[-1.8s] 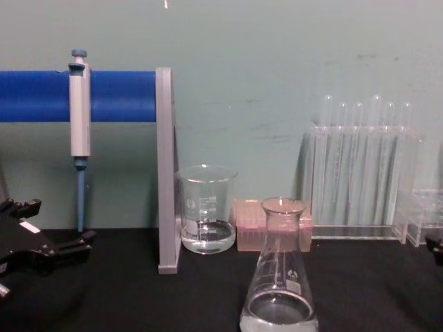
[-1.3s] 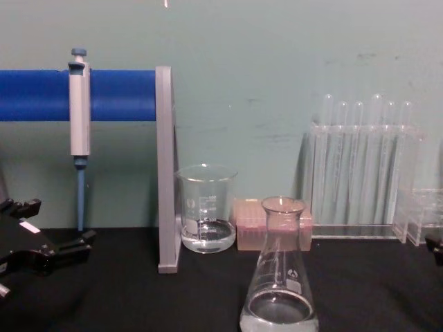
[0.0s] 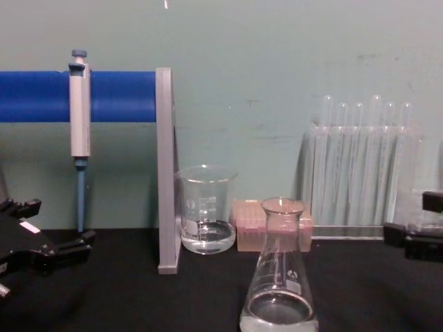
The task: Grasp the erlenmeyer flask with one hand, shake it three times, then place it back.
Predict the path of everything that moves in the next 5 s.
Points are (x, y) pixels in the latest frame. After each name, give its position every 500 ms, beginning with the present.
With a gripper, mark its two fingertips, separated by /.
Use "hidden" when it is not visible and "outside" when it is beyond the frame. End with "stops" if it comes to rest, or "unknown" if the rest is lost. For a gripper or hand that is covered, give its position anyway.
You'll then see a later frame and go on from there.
robot's right gripper: (388, 229)/(426, 198) (357, 231)/(391, 199) (327, 237)/(360, 207) (299, 240)/(330, 210) (278, 236)/(307, 208) (265, 233)/(294, 206) (262, 235)/(291, 208) (260, 235)/(289, 208) (260, 235)/(289, 208) (263, 230)/(284, 211) (267, 227)/(281, 214)

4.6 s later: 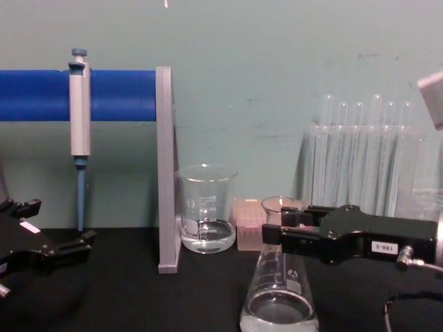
glass erlenmeyer flask: (280, 275) (280, 275) (284, 253) (289, 231) (295, 207) (300, 199) (297, 196) (282, 203) (273, 203) (300, 185) (364, 170)
robot's right gripper: (264, 229)/(282, 212) (267, 227)/(281, 214) (268, 224)/(282, 212) (277, 188)/(291, 178) (293, 146)/(308, 138) (296, 141)/(312, 134) (296, 138)/(312, 130) (278, 141)/(293, 132) (263, 146)/(277, 135) (295, 123)/(313, 115) (360, 113)/(383, 108)

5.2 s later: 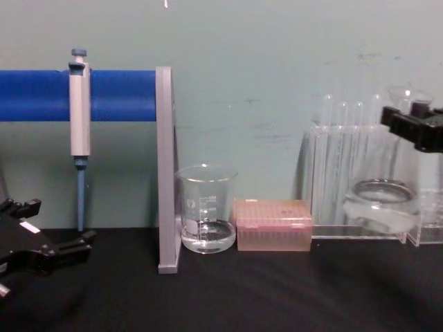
glass erlenmeyer flask: (389, 165) (404, 169) (358, 172) (326, 177) (306, 181) (342, 178) (384, 178) (369, 182) (354, 187) (328, 192) (300, 196)
robot's right gripper: (389, 112)/(414, 108) (402, 116)/(428, 113) (355, 117)/(379, 113) (302, 123)/(325, 117) (297, 125)/(320, 119) (334, 124)/(358, 119) (394, 124)/(421, 120) (427, 125)/outside (380, 134)/(405, 129) (316, 137)/(339, 130) (289, 139)/(310, 131)

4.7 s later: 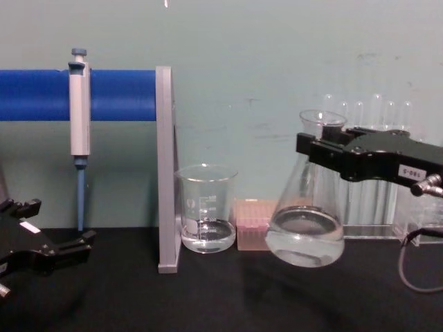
glass erlenmeyer flask: (311, 194) (293, 198) (296, 202) (299, 215) (302, 228) (301, 241) (296, 252) (287, 259) (280, 264) (275, 268) (270, 274)
robot's right gripper: (302, 138)/(324, 130) (285, 141)/(306, 132) (288, 145)/(307, 136) (292, 157)/(311, 147) (293, 172)/(311, 162) (292, 189)/(308, 178) (283, 201)/(298, 188) (272, 210)/(286, 196) (267, 216)/(280, 201) (262, 218)/(275, 204) (256, 226)/(270, 211)

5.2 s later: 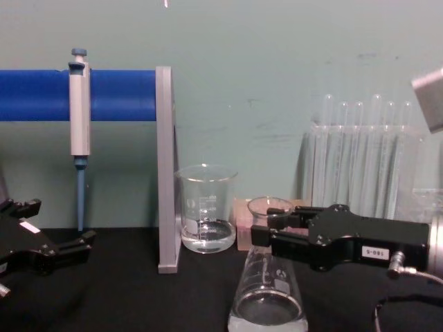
robot's right gripper: (255, 229)/(268, 215) (252, 233)/(265, 218) (253, 234)/(267, 219) (254, 234)/(267, 220) (249, 242)/(271, 219) (246, 245)/(275, 214) (246, 245)/(275, 213) (261, 246)/(290, 216) (311, 248)/(338, 219) (358, 210)/(399, 193) (362, 214)/(409, 202)

